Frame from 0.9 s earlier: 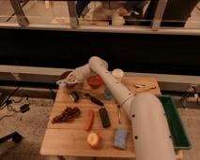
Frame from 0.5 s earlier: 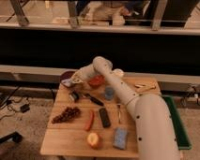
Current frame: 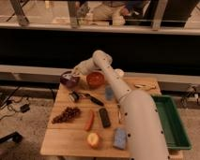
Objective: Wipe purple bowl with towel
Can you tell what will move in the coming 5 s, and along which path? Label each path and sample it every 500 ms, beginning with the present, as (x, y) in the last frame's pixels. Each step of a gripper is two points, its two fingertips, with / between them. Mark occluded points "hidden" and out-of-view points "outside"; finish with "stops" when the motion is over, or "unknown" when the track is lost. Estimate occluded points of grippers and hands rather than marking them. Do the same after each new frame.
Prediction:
small light blue towel: (69, 77) (64, 74) (62, 73) (57, 75) (57, 76) (54, 85) (61, 85) (64, 79) (62, 78) stops
robot's right gripper: (72, 74)/(72, 73) (67, 71)/(66, 70) (65, 71)/(64, 70) (61, 73)/(60, 72) (60, 74)/(60, 73) (58, 82)/(57, 81) (66, 82)/(65, 81) (68, 76)/(68, 75) (66, 74)/(66, 73) (66, 76)/(64, 71) (69, 80)/(62, 67)

